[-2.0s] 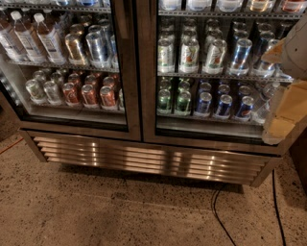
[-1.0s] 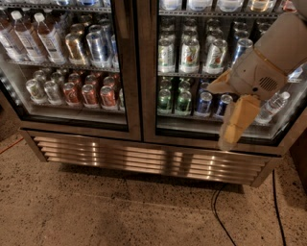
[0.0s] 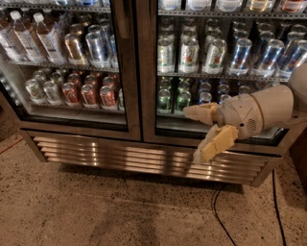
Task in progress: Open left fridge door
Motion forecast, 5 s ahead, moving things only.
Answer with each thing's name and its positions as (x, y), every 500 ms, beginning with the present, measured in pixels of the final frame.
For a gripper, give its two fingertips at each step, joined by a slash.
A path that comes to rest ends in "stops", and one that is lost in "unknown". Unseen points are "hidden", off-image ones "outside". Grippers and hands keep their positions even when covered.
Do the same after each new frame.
steel-framed glass fridge door: (70, 66) (70, 66) (70, 66) (70, 66) (70, 66) (70, 66) (70, 66) (70, 66) (84, 65) (97, 65) (94, 71)
robot gripper: (184, 111)/(197, 161) (183, 101)/(201, 155) (182, 90)/(204, 149) (185, 88)/(201, 149) (193, 82)/(190, 147) (193, 78)/(189, 141) (192, 65)/(181, 131) (191, 55)/(173, 124) (195, 54)/(168, 122) (197, 53)/(166, 121) (198, 53)/(166, 121)

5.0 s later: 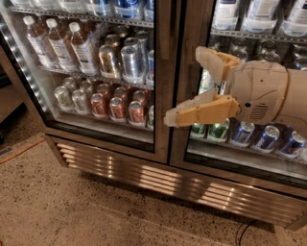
steel-framed glass fridge door: (94, 71) (93, 79) (94, 86) (93, 81) (114, 79) (135, 77) (135, 77) (135, 77) (127, 77) (118, 76) (109, 76)
robot gripper: (198, 53)/(166, 121) (193, 54)/(165, 121) (187, 63)/(164, 122) (192, 54)/(164, 118) (198, 46)/(159, 104) (205, 38)/(157, 88) (204, 38)/(160, 77) (204, 38)/(163, 66) (167, 49)/(165, 57) (166, 54)/(161, 62) (165, 55)/(163, 60)

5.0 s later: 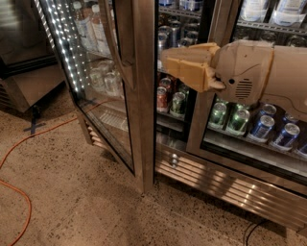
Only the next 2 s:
steel-framed glass fridge door: (109, 76) (54, 92) (53, 92) (52, 92) (50, 93)
robot gripper: (165, 55)/(163, 60) (163, 54)/(161, 60) (163, 54)/(161, 60) (165, 53)/(159, 63) (169, 49)/(151, 73)

